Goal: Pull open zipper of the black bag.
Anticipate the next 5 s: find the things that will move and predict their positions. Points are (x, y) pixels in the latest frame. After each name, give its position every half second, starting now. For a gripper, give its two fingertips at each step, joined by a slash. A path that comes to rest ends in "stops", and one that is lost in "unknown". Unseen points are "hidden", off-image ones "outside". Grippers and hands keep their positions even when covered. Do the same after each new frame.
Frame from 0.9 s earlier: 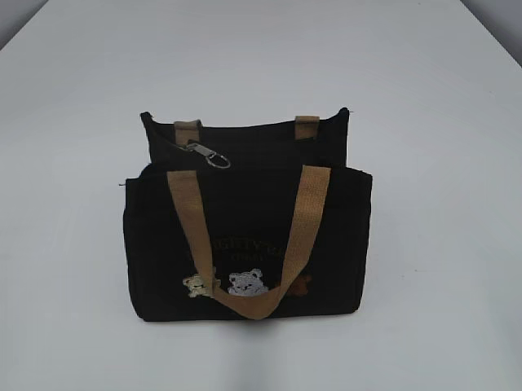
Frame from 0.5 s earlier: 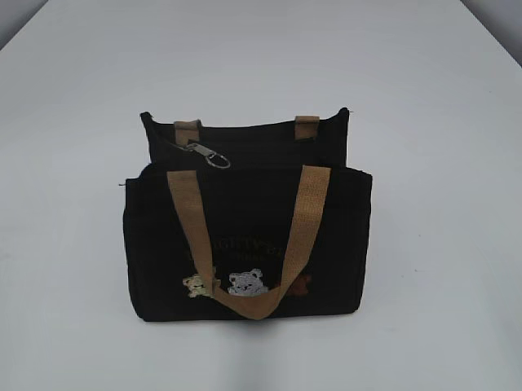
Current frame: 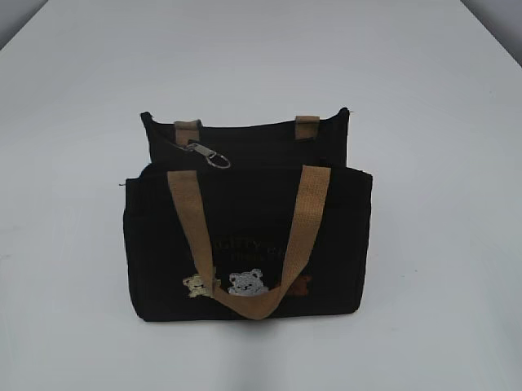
black tote bag with brown straps: (247, 222) (247, 222) (247, 222) (247, 222) (248, 221) (251, 217) (259, 214) stops
robot's left gripper: outside outside outside (76, 160)/(100, 141) (149, 158)/(176, 145) (178, 144)/(178, 144) (178, 133)/(178, 133) stops
robot's right gripper: outside outside outside outside (444, 171)/(476, 159) (319, 103)/(345, 85) (219, 158)/(239, 125) (240, 168)/(249, 148) (244, 153)/(244, 153) (271, 125)/(271, 125) (403, 127)/(403, 127)

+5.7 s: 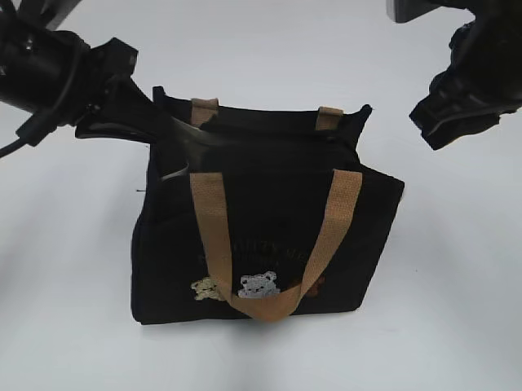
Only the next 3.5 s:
black tote bag with brown straps: (259, 215) (244, 226) stops
robot's left gripper: (171, 134)/(173, 133) (31, 143)/(49, 144) outside stops
robot's right gripper: (439, 145)/(454, 136) (517, 136)/outside outside outside stops

